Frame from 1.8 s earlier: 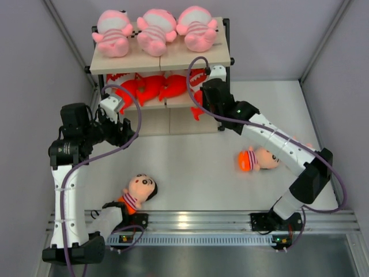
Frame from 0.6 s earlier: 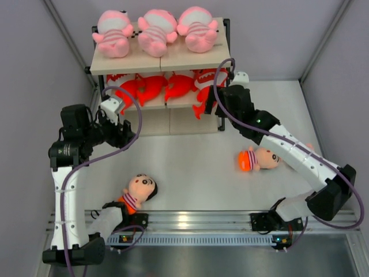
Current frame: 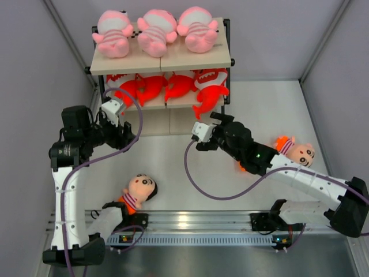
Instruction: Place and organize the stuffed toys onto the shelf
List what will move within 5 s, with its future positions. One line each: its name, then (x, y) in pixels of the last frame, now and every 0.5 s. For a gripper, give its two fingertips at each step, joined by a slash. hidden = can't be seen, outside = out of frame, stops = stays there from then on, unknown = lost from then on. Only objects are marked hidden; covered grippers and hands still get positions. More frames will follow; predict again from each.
red shark plush: (210, 89) (210, 88) (211, 86) (210, 83) (208, 80) (208, 79) (209, 79) stops
robot's left gripper: (124, 128)/(138, 138) (124, 129)/(138, 138) (123, 129)/(138, 139) (123, 129)/(138, 139) (123, 130)/(138, 140) (122, 130)/(137, 140) (122, 130)/(137, 140) (122, 130)/(137, 140) (123, 132)/(137, 142) (123, 141)/(138, 150) (123, 144)/(137, 153)
robot's right gripper: (204, 133)/(214, 113) (201, 121)/(200, 108) (202, 107)/(202, 107) (201, 103)/(201, 102) (197, 97)/(197, 96) (198, 95)/(197, 93) (200, 95)/(199, 89) (203, 101)/(205, 83) (201, 102)/(213, 82) (231, 116)/(251, 117) (244, 148)/(258, 151)

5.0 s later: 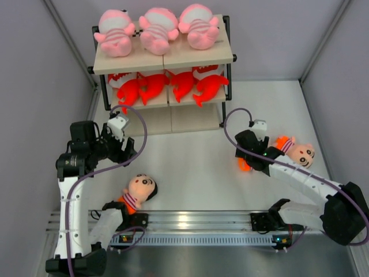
boy doll with orange shorts: (259, 159) (248, 158) (211, 155) (166, 143) (150, 144) (149, 147) (147, 148) (151, 143) (148, 128) (146, 116) (148, 113)
robot's left gripper: (123, 144)/(137, 153) (123, 145)/(137, 155) (123, 145)/(137, 155) (137, 149)/(146, 165) (138, 152)/(145, 167) (142, 160)/(142, 160) (143, 160)/(143, 160) (128, 152)/(138, 162) (100, 146)/(118, 152) stops
robot's right gripper: (242, 149)/(256, 151) (245, 156)/(247, 156) (209, 160)/(210, 160) (160, 149)/(161, 149) (148, 159)/(148, 159) (154, 166)/(157, 148) (152, 167)/(156, 154) (155, 153)/(155, 152) (150, 135)/(150, 135) (148, 127)/(148, 126) (145, 125)/(147, 121)

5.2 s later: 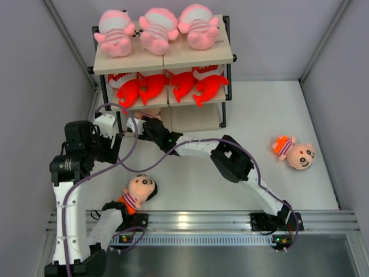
boy doll with orange shorts: (138, 193) (138, 193) (138, 194) (139, 194) (143, 192) (160, 179) (163, 171) (160, 168) (155, 166) (153, 153) (153, 152)
robot's left gripper: (99, 146)/(118, 151) (105, 148)/(123, 153) (105, 159)/(123, 165) (105, 161)/(122, 167) (119, 164)/(134, 175) (145, 165)/(151, 183) (141, 158)/(148, 177) (137, 154)/(145, 174) (143, 164)/(143, 164) (142, 154)/(142, 154) (143, 154)/(143, 154)
robot's right gripper: (146, 131)/(149, 122) (146, 146)/(155, 131) (141, 187)/(151, 173) (139, 194)/(148, 179) (153, 190)/(153, 190) (164, 171)/(164, 171) (165, 163)/(165, 163) (165, 161)/(165, 161) (158, 167)/(154, 157) (159, 191)/(155, 172) (156, 181)/(155, 164)

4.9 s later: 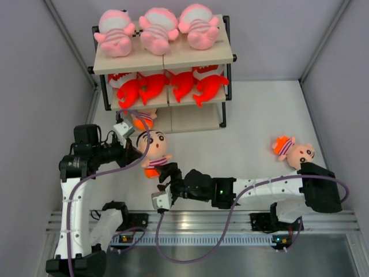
boy doll with orange shorts: (153, 152) (153, 149) (171, 143) (172, 126) (171, 116) (174, 108) stops
robot's left gripper: (143, 154)/(143, 154) (143, 154)/(143, 154) (119, 147)/(135, 157) (116, 147)/(132, 156) stops
robot's right gripper: (157, 184)/(155, 167) (156, 165)/(156, 164) (173, 154)/(172, 153) (173, 135)/(173, 135) (171, 126)/(171, 125) (169, 124)/(169, 116) (176, 135)/(176, 122) (205, 149)/(218, 137) (265, 127)/(281, 133) (278, 130)/(291, 137) (278, 137)/(285, 141)

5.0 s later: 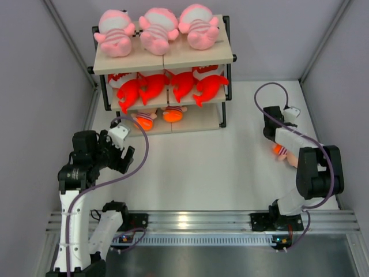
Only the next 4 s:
boy doll with orange shorts: (293, 153) (283, 148) (219, 152) (197, 135) (198, 126) (199, 113) (200, 105) stops
robot's left gripper: (117, 149)/(133, 159) (116, 152)/(132, 161) (115, 152)/(132, 161) (115, 152)/(131, 161) (114, 151)/(130, 161) (114, 151)/(130, 161) (114, 151)/(130, 161) (114, 151)/(130, 161) (112, 156)/(129, 166)
robot's right gripper: (277, 137)/(286, 141) (268, 137)/(269, 137) (209, 158)/(209, 157) (196, 147)/(195, 147) (198, 136)/(198, 135) (198, 125)/(198, 124) (197, 119)/(195, 111) (198, 133)/(194, 117) (202, 149)/(211, 128)

